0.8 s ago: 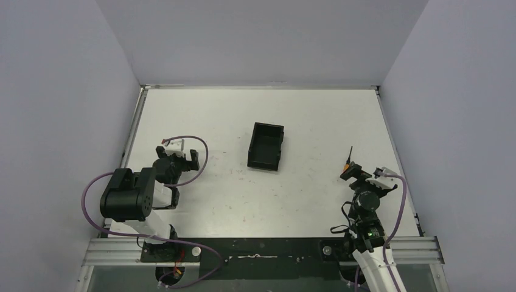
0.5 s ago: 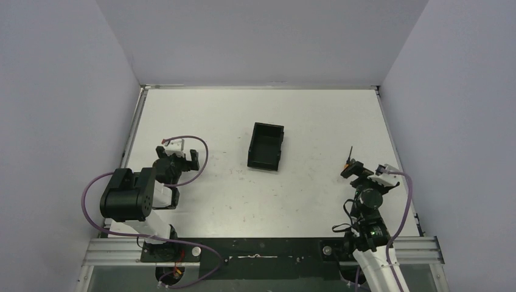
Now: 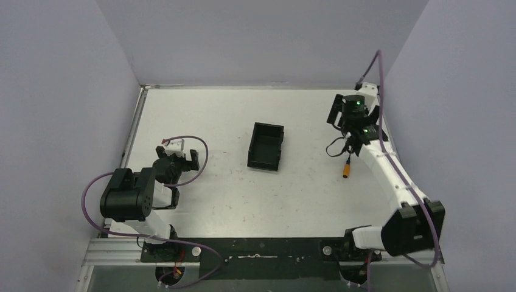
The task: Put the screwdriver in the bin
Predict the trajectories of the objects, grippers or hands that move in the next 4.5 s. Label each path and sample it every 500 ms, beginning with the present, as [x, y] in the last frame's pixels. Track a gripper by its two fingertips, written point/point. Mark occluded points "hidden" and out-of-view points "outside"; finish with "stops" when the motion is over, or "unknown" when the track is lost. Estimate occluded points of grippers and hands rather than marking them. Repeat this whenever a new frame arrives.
orange-handled screwdriver: [348, 163] [345, 163] [339, 139] [318, 103] [268, 133] [266, 146] [269, 151] stops
right gripper: [329, 122]/[373, 123] [336, 147]/[356, 149] [335, 140]/[342, 142] [315, 107]/[322, 110] [265, 134]/[271, 132] [263, 144]/[270, 141] [258, 143]/[277, 141] [258, 126]/[291, 127] [306, 151]/[343, 154] [328, 167]/[366, 176]

